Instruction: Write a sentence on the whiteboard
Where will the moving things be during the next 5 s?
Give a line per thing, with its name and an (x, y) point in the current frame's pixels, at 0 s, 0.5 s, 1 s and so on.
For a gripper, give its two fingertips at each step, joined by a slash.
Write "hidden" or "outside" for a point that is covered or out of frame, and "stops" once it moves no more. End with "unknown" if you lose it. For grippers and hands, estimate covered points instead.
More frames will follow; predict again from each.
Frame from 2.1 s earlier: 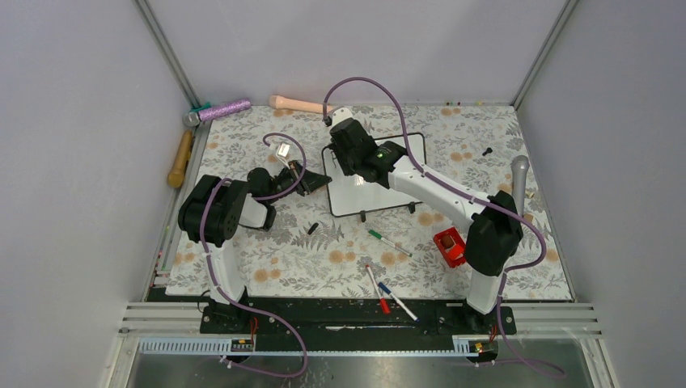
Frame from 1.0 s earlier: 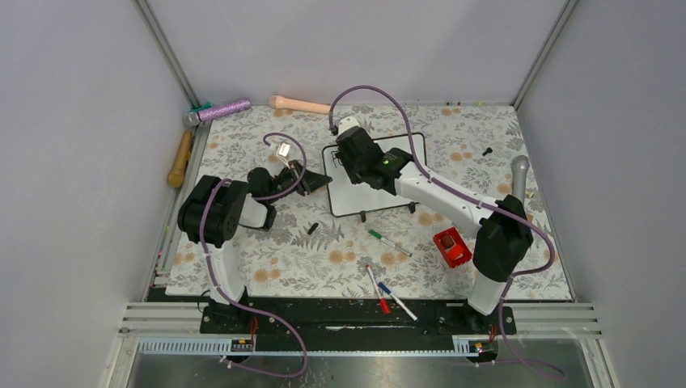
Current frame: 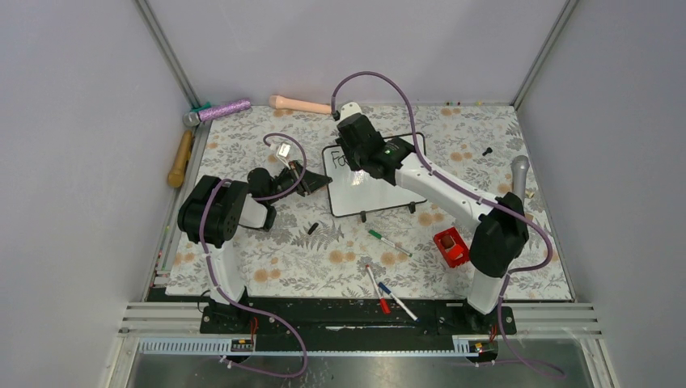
robot's right gripper: (356, 155)/(357, 155) (357, 154)/(358, 154) (356, 155)/(358, 154) (358, 158)/(360, 157) (359, 159)/(361, 158) (358, 160)/(360, 159) (362, 170)/(363, 169) (362, 167)/(364, 166) (362, 157)/(364, 156) stops

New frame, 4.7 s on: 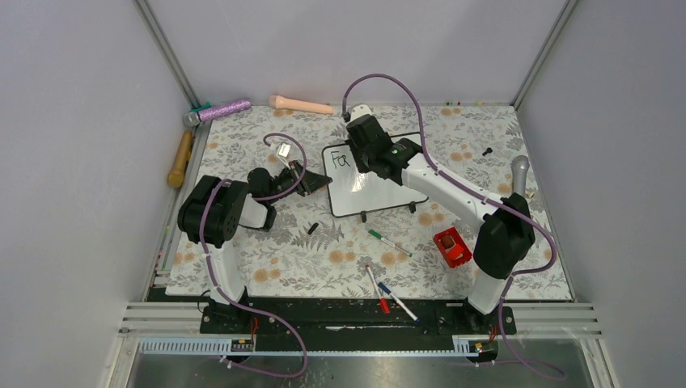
robot's right gripper: (364, 159)/(365, 158) (368, 158)/(369, 158) (369, 157)/(371, 156) (369, 153)/(371, 152) (364, 151)/(366, 150) (364, 152)/(366, 152) (367, 160)/(369, 160) (368, 164)/(370, 164) (371, 164)/(372, 164) (376, 161)/(378, 160) (375, 149)/(377, 149)

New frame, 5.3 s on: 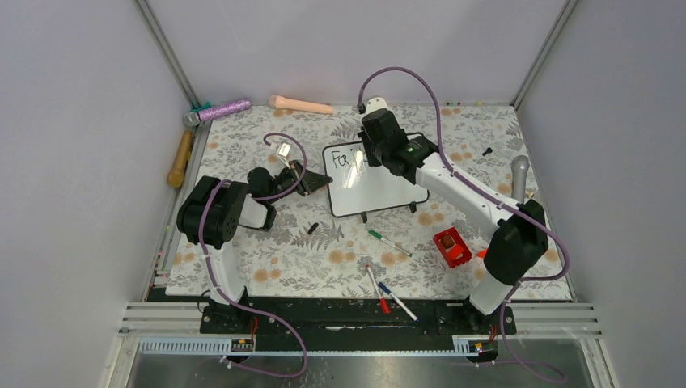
robot's right gripper: (373, 152)/(375, 151) (371, 149)/(372, 148) (372, 152)/(374, 151) (374, 162)/(376, 161) (374, 166)/(376, 165) (373, 160)/(374, 159) (374, 159)/(376, 158) (376, 158)/(377, 158) (379, 158)/(380, 158) (380, 162)/(381, 161) (382, 164)/(384, 164)

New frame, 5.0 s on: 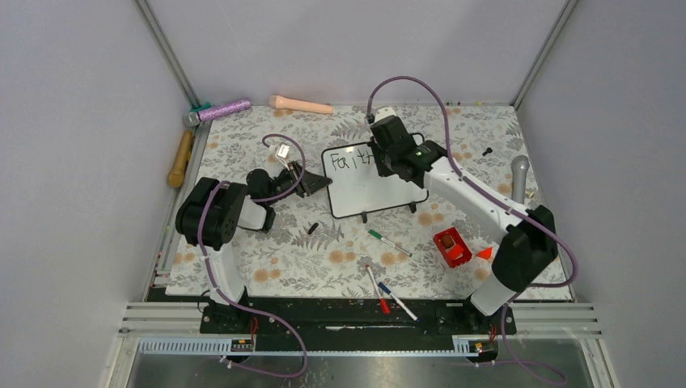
robot's left gripper: (329, 178)/(331, 179) (325, 180)/(329, 181) (312, 181)/(327, 180) (259, 164)/(287, 150) (276, 206)/(301, 196) (306, 196)/(332, 200) (314, 196)/(334, 199) (320, 196)/(335, 199) (322, 194)/(336, 197) (327, 198)/(337, 200) (335, 201)/(343, 203)
robot's right gripper: (383, 164)/(385, 163) (395, 172)/(396, 171) (397, 171)/(399, 171) (399, 173)/(401, 172) (394, 175)/(396, 175) (394, 184)/(395, 184) (427, 166)/(429, 166) (451, 157)/(452, 158) (426, 156)/(427, 157) (422, 164)/(422, 165) (422, 175)/(422, 176)

